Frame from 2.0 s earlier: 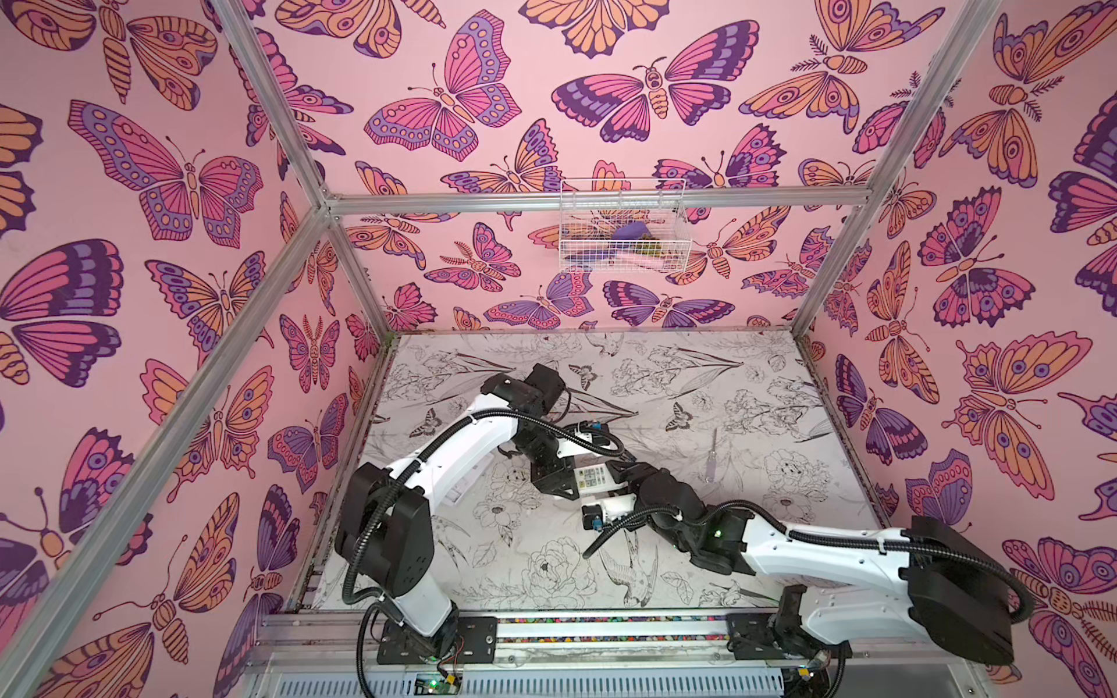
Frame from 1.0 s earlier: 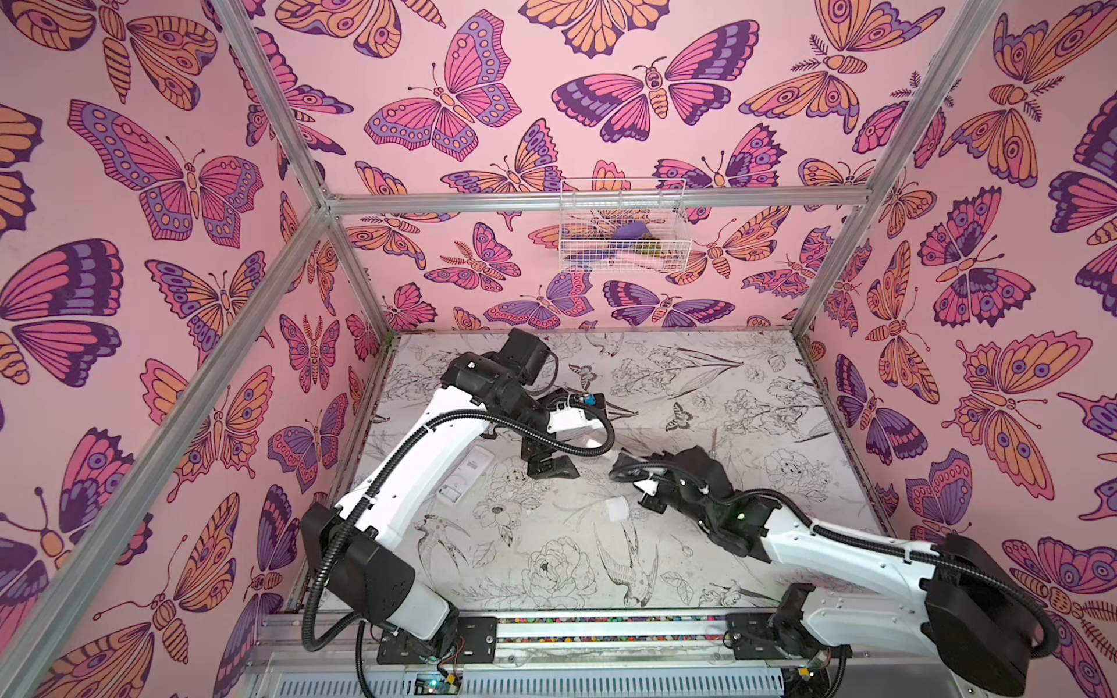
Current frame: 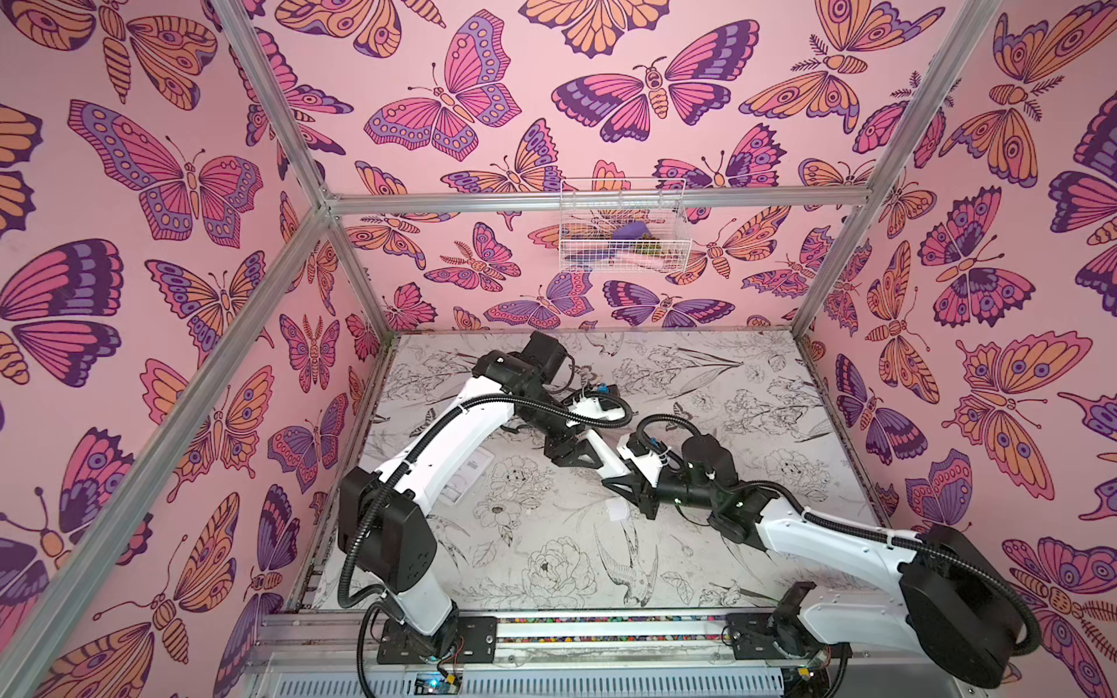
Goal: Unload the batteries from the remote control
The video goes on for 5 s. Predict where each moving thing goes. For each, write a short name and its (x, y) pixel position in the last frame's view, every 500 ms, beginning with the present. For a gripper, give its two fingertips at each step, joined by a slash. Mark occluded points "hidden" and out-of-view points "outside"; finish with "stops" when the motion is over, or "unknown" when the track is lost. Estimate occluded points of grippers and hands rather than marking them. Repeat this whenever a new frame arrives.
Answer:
white remote control with yellow batteries: (600, 454) (592, 464) (583, 473) (580, 454) (578, 439) stops
small white battery cover: (613, 468) (604, 476) (597, 483) (596, 461) (595, 443) stops
left gripper: (599, 466)/(602, 452) (592, 473)/(592, 459) (579, 478)/(581, 466) (577, 459)/(578, 448) (575, 443)/(576, 434) stops
right gripper: (602, 482)/(621, 466) (592, 490)/(613, 475) (586, 487)/(604, 475) (597, 466)/(607, 455) (603, 448)/(606, 438) (593, 441)/(596, 434) stops

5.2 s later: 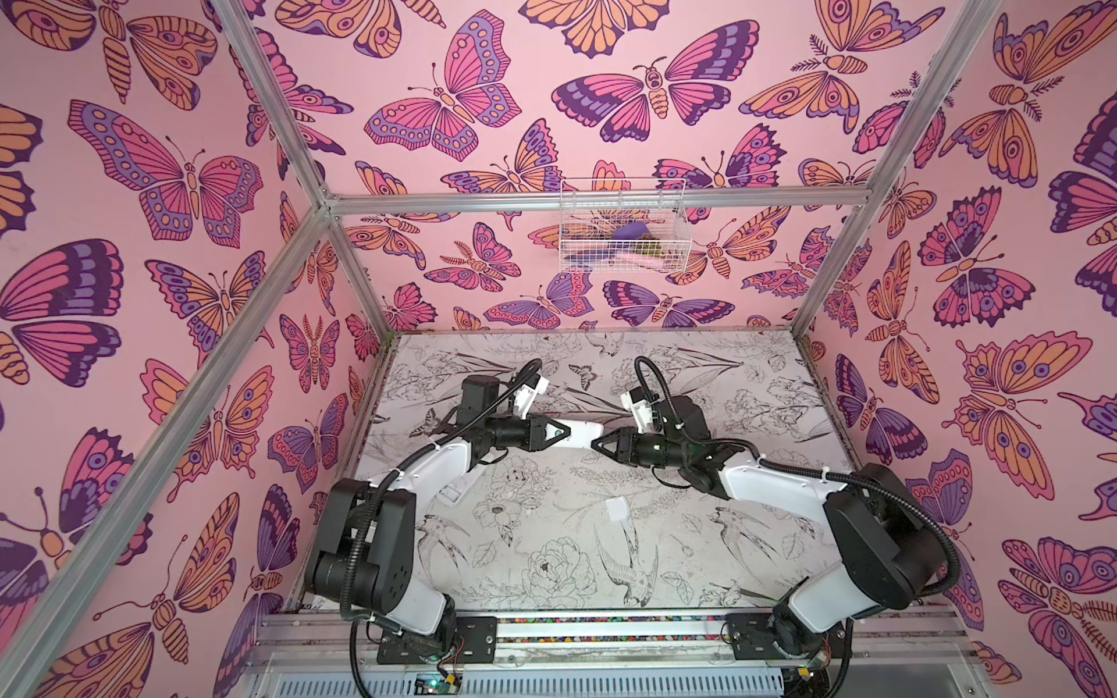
white remote control with yellow batteries: (574, 435) (572, 446) (570, 458) (573, 468) stops
small white battery cover: (593, 435) hidden hidden hidden hidden (684, 459) (684, 459) (684, 459) (684, 459) (684, 459) hidden
small clear-handled screwdriver: hidden hidden hidden hidden (712, 457) (712, 457) (712, 457) (712, 457) (711, 455) (700, 422) (661, 443)
left gripper: (569, 436)/(571, 428) (570, 448)/(571, 438) (570, 460)/(572, 449) (574, 469)/(576, 459) (570, 468)/(574, 458) (557, 456)/(562, 444) (545, 445)/(549, 432) (531, 438)/(536, 423) (523, 434)/(528, 418) (522, 422)/(529, 408) (534, 437)/(540, 425)
right gripper: (590, 447)/(593, 440) (626, 455)/(628, 446) (663, 464)/(663, 451) (673, 468)/(672, 454) (665, 467)/(662, 452) (690, 469)/(688, 452) (707, 472)/(710, 459) (704, 474)/(711, 468) (702, 471)/(711, 468) (693, 447)/(696, 440) (662, 466)/(664, 460)

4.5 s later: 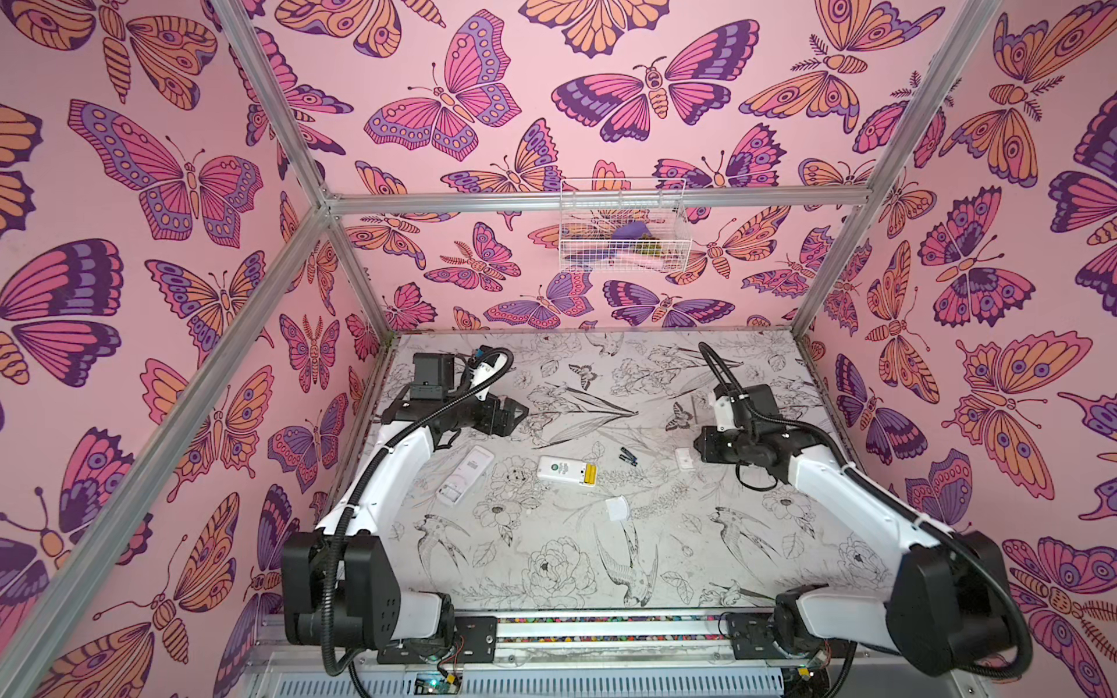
small clear-handled screwdriver: (700, 422) (661, 443) (623, 463) (585, 483) (583, 482) (580, 479) (583, 453) (586, 441) stops
left gripper: (522, 422)/(529, 408) (534, 437)/(540, 425) (546, 453)/(552, 441) (558, 468)/(564, 457) (564, 471)/(568, 462) (567, 473)/(571, 467) (574, 453)/(576, 448) (579, 443)/(581, 438) stops
right gripper: (693, 447)/(696, 440) (662, 466)/(664, 460) (631, 486)/(631, 479) (600, 506)/(599, 499) (597, 504)/(595, 497) (598, 502)/(598, 488) (644, 495)/(629, 465) (662, 476)/(637, 444) (642, 452)/(621, 426) (615, 447)/(606, 432) (598, 442)/(597, 435)

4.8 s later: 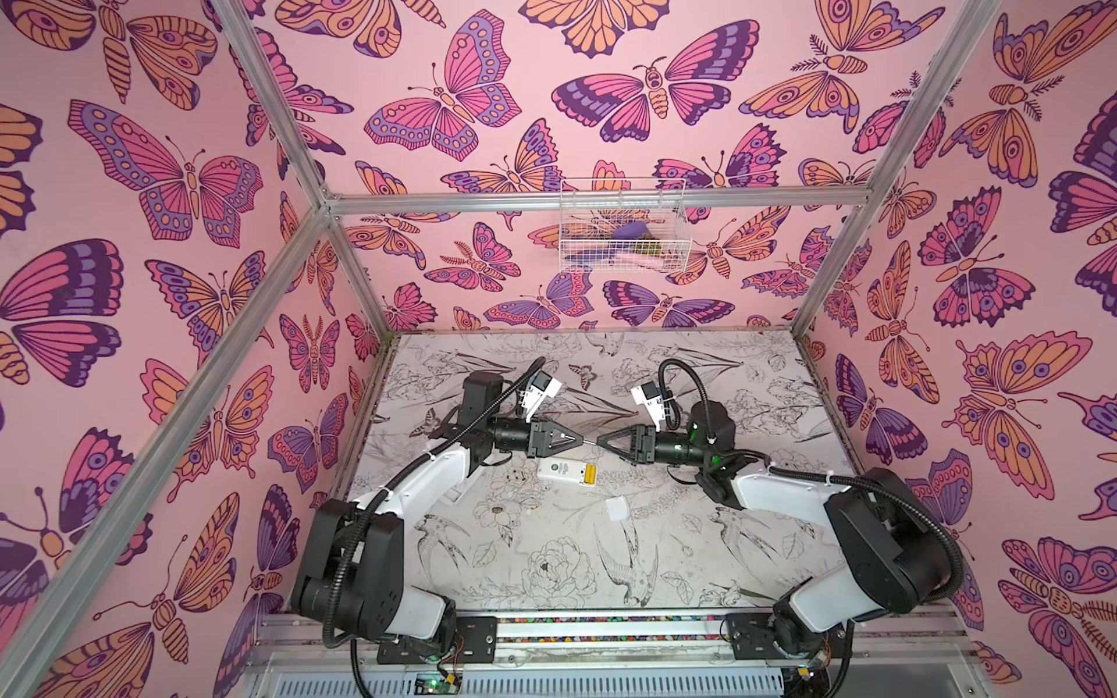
small clear-handled screwdriver: (590, 440) (590, 436) (590, 433) (588, 433) (586, 434) (597, 436) (608, 442) (611, 452) (614, 472) (611, 483) (606, 485)
left gripper: (583, 441)/(583, 438) (582, 438)/(582, 434) (581, 435)/(581, 429) (579, 435)/(579, 430) (577, 436)/(577, 431) (565, 425)/(565, 418) (555, 437)/(554, 426) (550, 470)/(547, 452) (547, 484)/(546, 460) stops
right gripper: (599, 443)/(597, 436) (597, 441)/(596, 434) (595, 438)/(595, 431) (592, 437)/(592, 430) (589, 435)/(589, 430) (605, 437)/(605, 431) (619, 445)/(620, 440) (625, 457)/(626, 452) (622, 475)/(624, 470) (616, 484)/(618, 479) (611, 486)/(612, 481)

